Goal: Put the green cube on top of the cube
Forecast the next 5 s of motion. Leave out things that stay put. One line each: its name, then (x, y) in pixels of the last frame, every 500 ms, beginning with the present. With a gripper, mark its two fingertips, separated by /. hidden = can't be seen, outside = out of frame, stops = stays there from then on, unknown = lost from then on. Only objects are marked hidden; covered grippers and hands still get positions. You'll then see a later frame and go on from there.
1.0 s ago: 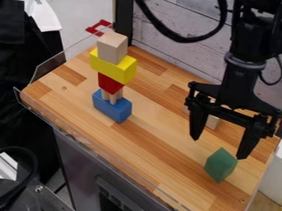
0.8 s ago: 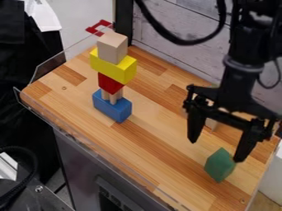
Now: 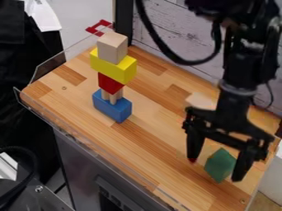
green cube: (220, 165) (220, 165) (220, 165) (219, 164) (205, 128) (180, 45) (150, 12) (132, 7) (119, 6) (109, 8) (110, 19)
black robot gripper: (192, 160)/(236, 181) (187, 167)/(229, 185) (192, 167)/(233, 185) (198, 167)/(230, 181) (186, 136)/(216, 146) (158, 57)/(192, 65) (130, 24)/(163, 30) (112, 18)/(143, 22) (98, 16)/(129, 19) (87, 17)/(117, 18) (88, 29)/(117, 30)

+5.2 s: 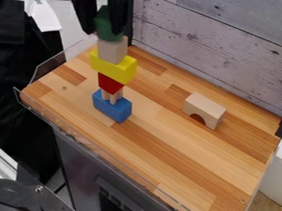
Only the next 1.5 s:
green cube: (110, 23) (110, 28) stops
black robot gripper: (89, 33)/(117, 34) (89, 37)/(120, 38) (88, 33)/(129, 34) outside

